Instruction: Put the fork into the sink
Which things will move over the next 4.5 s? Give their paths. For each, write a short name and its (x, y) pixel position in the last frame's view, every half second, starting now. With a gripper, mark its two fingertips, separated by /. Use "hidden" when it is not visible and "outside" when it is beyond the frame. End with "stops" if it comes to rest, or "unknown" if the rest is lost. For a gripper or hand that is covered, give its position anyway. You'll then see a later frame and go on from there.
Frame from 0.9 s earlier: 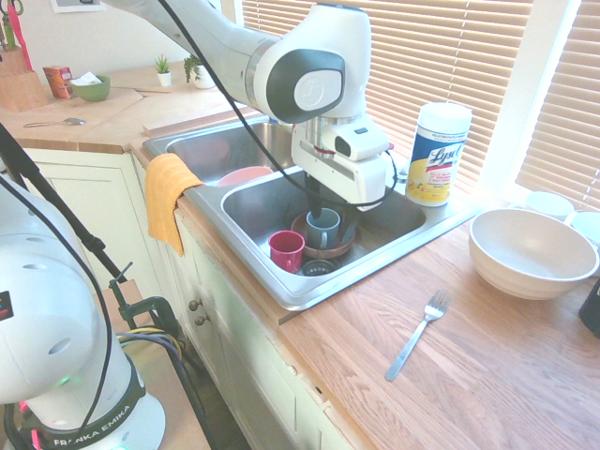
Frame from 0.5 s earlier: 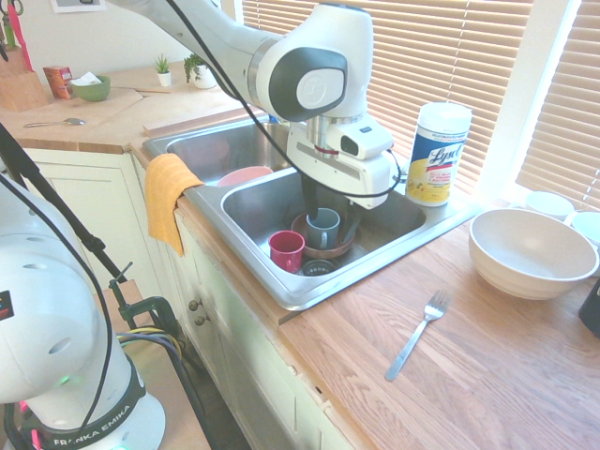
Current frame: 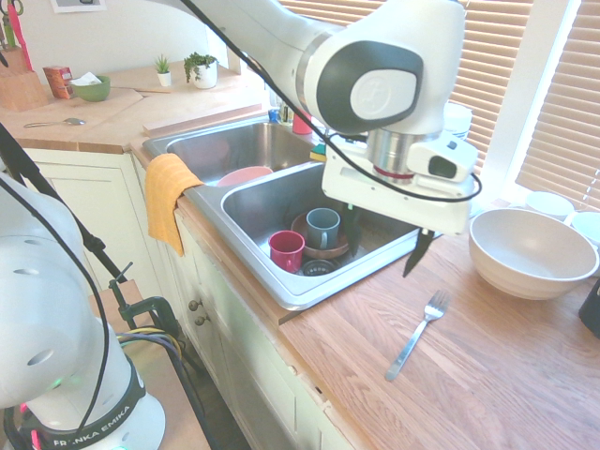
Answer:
silver fork: (418, 335) (418, 335) (418, 335) (418, 335) (414, 333) (413, 321) (382, 231) (364, 216) (352, 235) (341, 254)
gripper: (409, 272)/(361, 254) (439, 320)/(390, 297) (439, 335)/(391, 310) (432, 337)/(396, 317) (425, 331)/(407, 322) (417, 325)/(416, 325) (386, 211)/(386, 211) (352, 201)/(352, 201) (350, 232)/(350, 232) (344, 251)/(344, 251)

